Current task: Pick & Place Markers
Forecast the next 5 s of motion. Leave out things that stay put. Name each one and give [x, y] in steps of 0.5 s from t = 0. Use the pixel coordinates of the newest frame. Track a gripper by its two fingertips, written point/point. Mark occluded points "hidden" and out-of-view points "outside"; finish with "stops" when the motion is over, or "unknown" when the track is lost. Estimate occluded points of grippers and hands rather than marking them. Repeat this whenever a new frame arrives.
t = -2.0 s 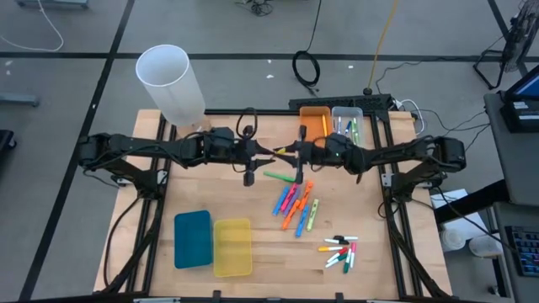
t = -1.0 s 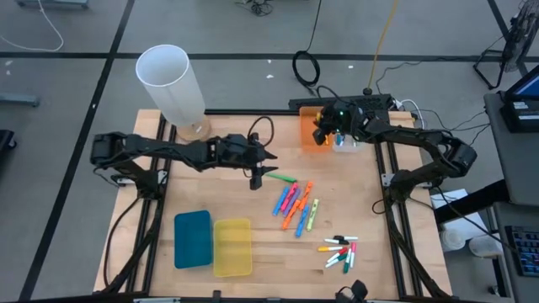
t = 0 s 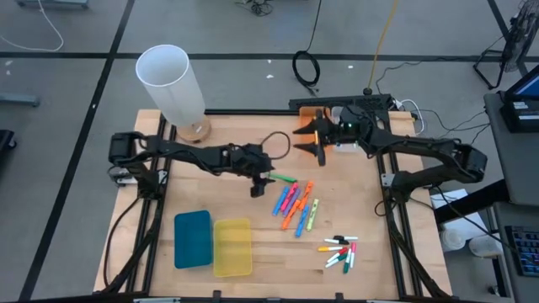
green marker: [280, 177] [280, 177] [280, 175] [276, 170] [278, 161] [277, 158] hidden [375, 173] stops
robot's left gripper: [275, 169]/[275, 181] [279, 169]/[279, 179] [272, 177]/[273, 179] [272, 171]/[272, 172] [277, 158]/[277, 159] [274, 159]/[274, 160] [274, 160]/[274, 161] [274, 162]/[274, 162] [274, 154]/[274, 156] stops
robot's right gripper: [294, 144]/[293, 132] [293, 156]/[292, 145] [296, 163]/[295, 153] [301, 155]/[302, 145] [301, 152]/[304, 143] [287, 161]/[288, 149] [275, 161]/[275, 146] [276, 157]/[276, 156] [334, 157]/[340, 150] [360, 170]/[368, 167] [365, 171]/[374, 169]

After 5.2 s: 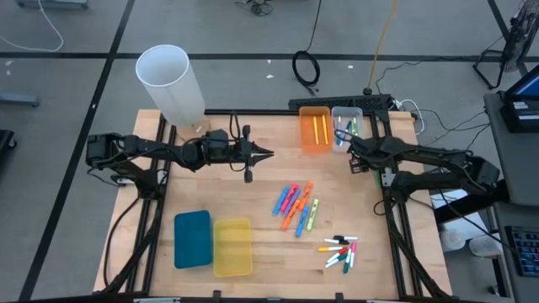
green marker: [375, 173] [374, 173] [363, 173] [340, 175] [317, 142] [319, 126] [322, 130] stops
robot's left gripper: [274, 153]/[274, 154] [274, 153]/[274, 155] [273, 154]/[273, 155] [273, 154]/[273, 156] [273, 155]/[273, 157] [272, 156]/[272, 158] [271, 171]/[271, 173] [254, 170]/[255, 180] stops
robot's right gripper: [369, 163]/[377, 162] [369, 172]/[378, 171] [366, 175]/[368, 174] [337, 175]/[338, 175] [310, 141]/[310, 141] [312, 119]/[315, 117] [302, 152]/[303, 146] [320, 230]/[317, 219] [351, 236]/[354, 227] [353, 241]/[354, 233] [349, 242]/[350, 234]

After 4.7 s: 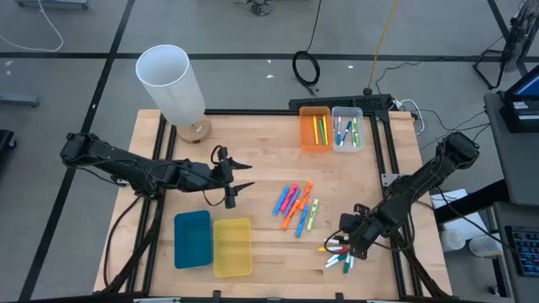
white marker with black cap: [346, 237] [344, 234] [344, 228] [333, 212] [320, 203] [307, 199] [302, 201] [301, 201] [294, 197] hidden hidden
robot's left gripper: [253, 167]/[255, 182] [253, 167]/[255, 182] [253, 167]/[255, 182] [254, 167]/[257, 182] [277, 179]/[277, 196] [299, 189]/[297, 205] [302, 188]/[300, 204] [305, 194]/[304, 203] [302, 199]/[302, 201] [267, 185]/[267, 187] [229, 223]/[231, 224]
robot's right gripper: [348, 243]/[349, 235] [350, 240]/[351, 233] [352, 224]/[353, 223] [338, 221]/[339, 220] [314, 197]/[314, 196] [300, 199]/[300, 198] [296, 203]/[296, 202] [295, 200]/[295, 200] [295, 202]/[296, 196] [314, 159]/[318, 153] [331, 150]/[335, 144]

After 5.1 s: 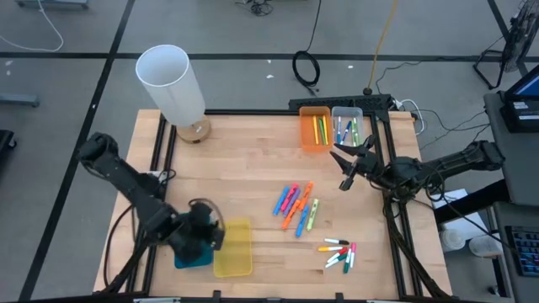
robot's left gripper: [222, 231]/[223, 232] [190, 237]/[192, 238] [186, 233]/[192, 234] [200, 221]/[205, 223] [256, 223]/[255, 230] [271, 196]/[271, 202] [269, 187]/[268, 193] stops
robot's right gripper: [332, 150]/[335, 144] [331, 150]/[335, 144] [330, 151]/[334, 146] [330, 151]/[333, 146] [325, 180]/[325, 173] [325, 230]/[324, 222] [336, 240]/[337, 233] [338, 246]/[338, 239] [337, 245]/[338, 237] [339, 244]/[339, 237] [342, 241]/[342, 234]

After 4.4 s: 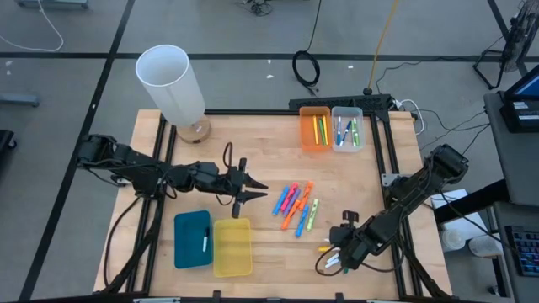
white marker with black cap: [337, 242] [337, 239] [338, 237] [325, 223] [308, 216] [302, 208] [302, 208] [302, 209] [297, 210] [292, 211] [238, 206]
robot's left gripper: [268, 188]/[268, 194] [268, 189]/[267, 194] [267, 189]/[267, 195] [268, 190]/[267, 196] [276, 181]/[277, 192] [295, 197]/[293, 215] [300, 201]/[297, 219] [300, 199]/[298, 216] [299, 211]/[298, 214] [295, 211]/[295, 214] [245, 199]/[246, 202]
robot's right gripper: [338, 245]/[338, 238] [340, 243]/[340, 236] [342, 235]/[342, 234] [325, 223]/[325, 222] [300, 212]/[300, 210] [295, 208]/[295, 206] [295, 208]/[295, 206] [295, 209]/[295, 207] [294, 209]/[294, 208] stops

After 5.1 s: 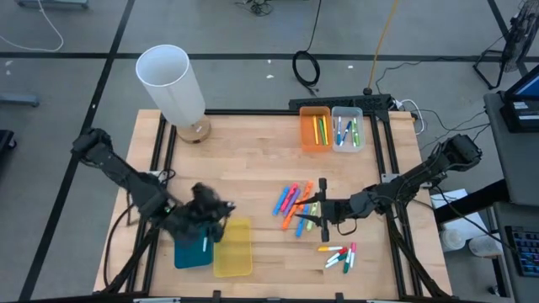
white marker with black cap: [227, 205] hidden hidden hidden hidden [192, 251] stops
white marker with yellow cap: [330, 248] [330, 248] [330, 248] [330, 248] [330, 248] [330, 248] [330, 248] [329, 245] [320, 229] [309, 218] [306, 206]
white marker with green cap: [336, 261] [336, 261] [336, 261] [336, 261] [336, 261] [336, 261] [337, 264] [343, 275] stops
robot's left gripper: [235, 205]/[236, 207] [212, 234]/[214, 235] [194, 234]/[200, 237] [214, 217]/[221, 229] [261, 228]/[259, 242] [275, 197]/[274, 210] [277, 196]/[275, 209] [276, 196]/[275, 206] [276, 194]/[275, 204] [278, 195]/[277, 203] [285, 187]/[284, 207]
robot's right gripper: [294, 213]/[294, 204] [298, 209]/[298, 200] [299, 208]/[299, 199] [301, 216]/[301, 207] [309, 233]/[308, 224] [325, 252]/[324, 239] [330, 256]/[329, 246] [333, 246]/[332, 243] [320, 230]/[320, 229] [302, 216]/[302, 215] [296, 204]/[296, 203]

